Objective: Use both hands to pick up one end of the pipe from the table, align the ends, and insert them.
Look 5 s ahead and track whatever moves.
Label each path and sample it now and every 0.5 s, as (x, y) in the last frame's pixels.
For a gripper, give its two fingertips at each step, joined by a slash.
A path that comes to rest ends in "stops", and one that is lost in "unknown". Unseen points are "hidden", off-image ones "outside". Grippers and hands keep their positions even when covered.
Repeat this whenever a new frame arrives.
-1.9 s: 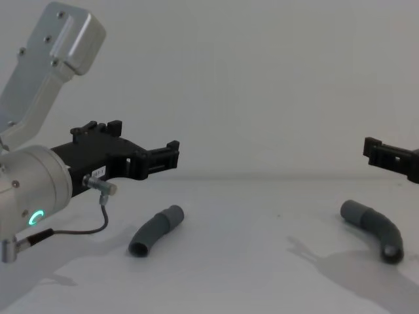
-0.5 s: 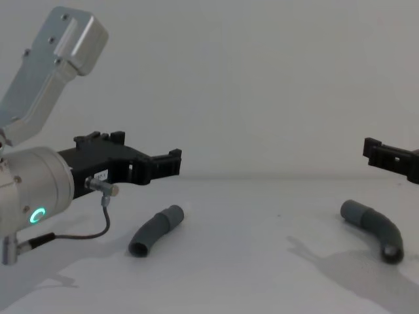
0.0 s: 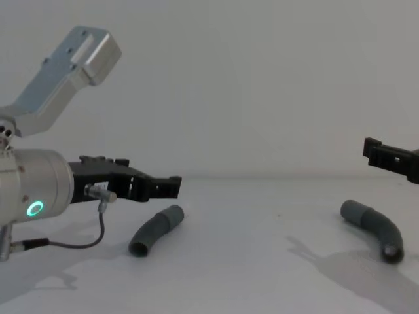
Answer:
robot's left gripper: (127, 165)/(177, 185) (126, 186)/(172, 204) (139, 192)/(184, 208) (146, 204)/(191, 218) (145, 210)/(190, 224) (144, 211)/(188, 226) (146, 217)/(186, 230) (157, 222)/(176, 228) stops
robot's right gripper: (367, 142)/outside (367, 142)/outside (367, 142)/outside (367, 142)/outside (367, 142)/outside (367, 142)/outside (367, 142)/outside (367, 142)/outside (367, 148)/outside (367, 179)/outside (361, 198)/(416, 189)

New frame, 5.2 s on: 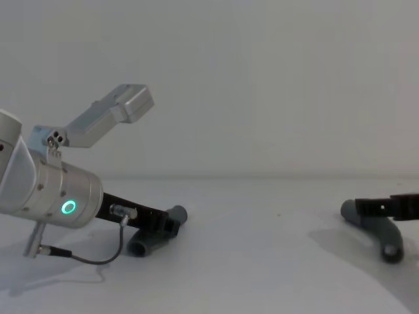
gray hose with white connector: (159, 230) (159, 230) (159, 230) (159, 230) (159, 230) (159, 230) (157, 222) (156, 193) (156, 168) (161, 158) (166, 151)
gray hose with open socket: (376, 226) (376, 226) (376, 226) (376, 226) (376, 225) (379, 224) (378, 218) (370, 190) (362, 167) (356, 166) (354, 178)
robot's left gripper: (158, 223)/(174, 228) (158, 223)/(174, 228) (158, 223)/(174, 228) (158, 223)/(174, 228) (158, 223)/(174, 228) (158, 223)/(174, 228) (158, 216)/(173, 221) (158, 179)/(171, 187) (163, 160)/(174, 171) (169, 152)/(176, 164) (176, 144)/(180, 157)
robot's right gripper: (358, 203)/(412, 195) (353, 215)/(407, 206) (351, 222)/(403, 213) (352, 224)/(403, 215) (363, 223)/(392, 218) (371, 222)/(386, 220) (370, 217)/(385, 214) (360, 179)/(374, 177) (348, 159)/(361, 155) (338, 157)/(348, 151) (331, 172)/(338, 162)

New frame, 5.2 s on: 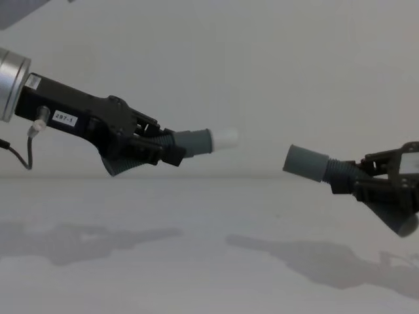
gray hose with white connector: (168, 148) (181, 148) (183, 149) (184, 150) (185, 150) (185, 152) (183, 154) (177, 160) (175, 164) (176, 165) (174, 168)
gray hose with open socket: (353, 183) (354, 192) (347, 183) (339, 177) (331, 171) (327, 171) (323, 170) (322, 169) (319, 169) (313, 171) (309, 172)
robot's left gripper: (179, 143)/(182, 156) (192, 143)/(195, 156) (194, 144)/(198, 157) (194, 145)/(197, 158) (197, 146)/(200, 158) (197, 147)/(201, 159) (194, 150)/(198, 162) (186, 157)/(190, 169) (185, 159)/(189, 171) (187, 159)/(191, 171) (185, 165)/(189, 177)
robot's right gripper: (330, 180)/(335, 169) (333, 191)/(334, 178) (324, 181)/(326, 169) (317, 176)/(319, 164) (308, 169)/(310, 157) (303, 167)/(306, 155) (302, 166)/(305, 154) (300, 167)/(303, 155) (296, 168)/(299, 156) (292, 169)/(295, 157) (289, 168)/(292, 157)

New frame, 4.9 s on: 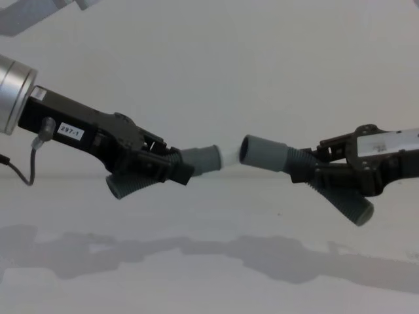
gray hose with white connector: (176, 166) (169, 174) (169, 168) (170, 163) (171, 165) (174, 173) (180, 169) (185, 162) stops
gray hose with open socket: (309, 172) (310, 170) (311, 171) (308, 178) (307, 180) (308, 175) (309, 179) (308, 186) (312, 181) (322, 171) (327, 178)
robot's left gripper: (186, 162)/(190, 174) (178, 170)/(182, 183) (178, 163)/(182, 176) (179, 158)/(184, 171) (181, 161)/(185, 173) (182, 170)/(186, 182) (188, 163)/(193, 175) (194, 157)/(198, 169) (191, 157)/(196, 168) stops
robot's right gripper: (289, 168)/(292, 157) (290, 168)/(293, 157) (290, 170)/(293, 159) (288, 177)/(291, 166) (287, 178)/(290, 167) (287, 173)/(291, 163) (289, 177)/(292, 167) (291, 185)/(294, 174) (295, 176)/(299, 165) (305, 167)/(309, 156) (313, 179)/(314, 165)

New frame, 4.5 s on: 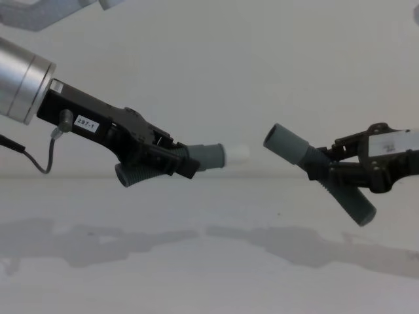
gray hose with white connector: (182, 161) (182, 161) (182, 162) (184, 161) (187, 159) (185, 159) (185, 160) (189, 162) (192, 164) (194, 165) (195, 165)
gray hose with open socket: (322, 171) (327, 178) (331, 184) (328, 188) (322, 193) (320, 192) (319, 190) (319, 187) (317, 180) (317, 171) (319, 165)
robot's left gripper: (191, 157)/(195, 169) (190, 157)/(195, 169) (190, 157)/(195, 169) (193, 157)/(197, 169) (197, 155)/(202, 166) (194, 155)/(198, 167) (193, 157)/(198, 168) (198, 159)/(202, 171) (201, 160)/(205, 171) (204, 161)/(208, 173) (204, 162)/(208, 173)
robot's right gripper: (305, 167)/(309, 156) (313, 179)/(314, 165) (316, 184)/(316, 170) (312, 188)/(313, 173) (305, 196)/(304, 180) (304, 195)/(303, 180) (303, 194)/(302, 179) (303, 192)/(302, 177) (301, 184)/(300, 170) (299, 174)/(299, 159) (299, 167)/(298, 152)

